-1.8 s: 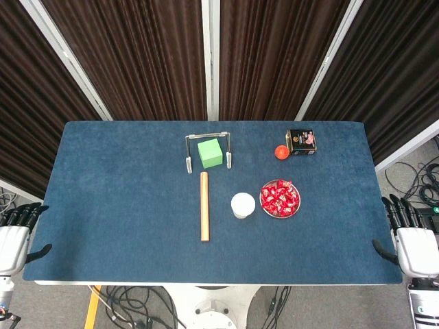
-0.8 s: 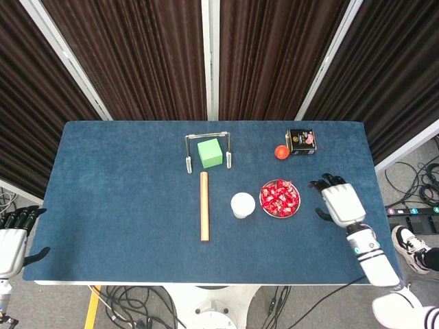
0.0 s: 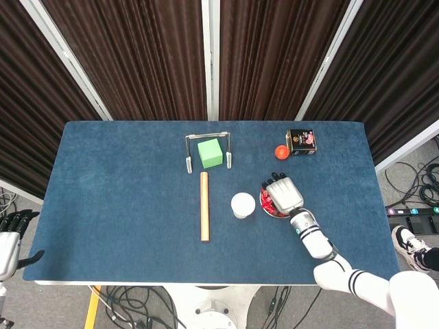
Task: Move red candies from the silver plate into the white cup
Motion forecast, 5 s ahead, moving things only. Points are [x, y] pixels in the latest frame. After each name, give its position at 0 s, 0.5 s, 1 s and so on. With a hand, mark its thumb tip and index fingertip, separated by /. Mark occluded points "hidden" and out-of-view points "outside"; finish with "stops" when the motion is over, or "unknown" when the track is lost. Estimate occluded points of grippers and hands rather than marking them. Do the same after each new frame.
red wrapped candy: [268, 192] hidden [269, 193] [250, 200] [240, 208] stops
red wrapped candy: [268, 200] [268, 200] [268, 200] hidden [268, 200] [268, 200] [267, 200] [265, 200] [265, 199] [263, 198] [247, 203]
right robot hand: [271, 199]/[263, 186] [269, 198]/[263, 188] [269, 197]/[264, 186] [250, 203]/[245, 194] [256, 199]/[246, 182] [276, 202]/[264, 183] [272, 203]/[263, 189] [265, 203]/[260, 193] [266, 202]/[261, 193] [265, 201]/[260, 191] [249, 205]/[242, 195]

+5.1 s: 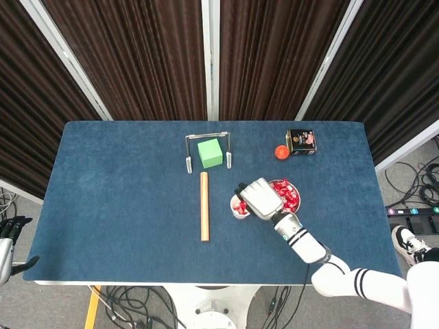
red wrapped candy: [286, 187] [286, 187] [286, 187] [284, 186] [282, 185] hidden hidden [269, 191] [243, 199] [238, 201] [239, 204]
right robot hand: [246, 206]/[238, 195] [256, 207]/[244, 189] [292, 205]/[283, 184] [294, 202]/[286, 185] [286, 199]/[280, 187] [284, 199]/[278, 188] [280, 196]/[275, 188] [269, 194]/[265, 186] [242, 202]/[238, 194] [237, 205]/[230, 197] [239, 204]/[231, 192]

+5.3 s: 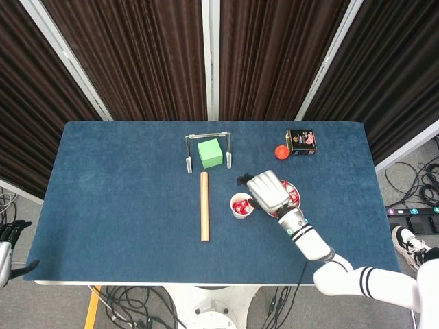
red wrapped candy: hidden [272, 201] [271, 201] [270, 200] [266, 199] [251, 199] [240, 202] stops
right robot hand: [248, 200]/[238, 183] [276, 204]/[268, 186] [274, 202]/[267, 188] [273, 199]/[266, 187] [268, 197]/[262, 186] [253, 197]/[246, 185] [243, 200]/[235, 187] [247, 201]/[237, 184] [266, 199]/[256, 180] [280, 199]/[272, 181] [272, 199]/[265, 183]

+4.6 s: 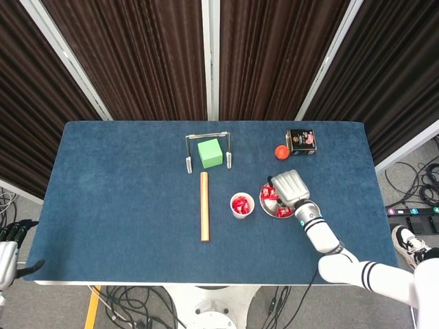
red wrapped candy: [265, 193] [265, 193] [265, 195] [263, 191] [251, 195] [241, 201] stops
red wrapped candy: [273, 193] hidden hidden hidden hidden hidden [273, 194] [273, 195] [271, 195] [270, 195] [257, 196]
right robot hand: [277, 200]/[270, 183] [270, 199]/[263, 183] [266, 199]/[261, 188] [264, 195]/[260, 185] [252, 199]/[247, 190] [245, 206]/[234, 189] [266, 201]/[257, 184] [279, 201]/[271, 184] [276, 202]/[268, 187] [273, 200]/[267, 188] [258, 200]/[253, 190]

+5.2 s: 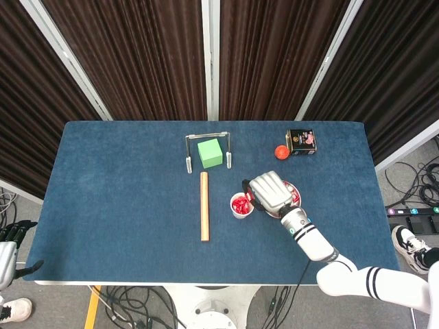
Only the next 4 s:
red wrapped candy: [250, 196] [238, 204] stops
red wrapped candy: hidden [285, 212] [285, 212] [284, 212] [283, 211] [275, 203] [249, 199] [240, 202] [241, 203]
right robot hand: [251, 201]/[246, 191] [244, 210]/[233, 195] [274, 204]/[267, 190] [285, 214]/[278, 201] [287, 214]/[281, 202] [278, 206]/[273, 197] [250, 203]/[244, 193] [254, 203]/[245, 186] [296, 191]/[293, 173]

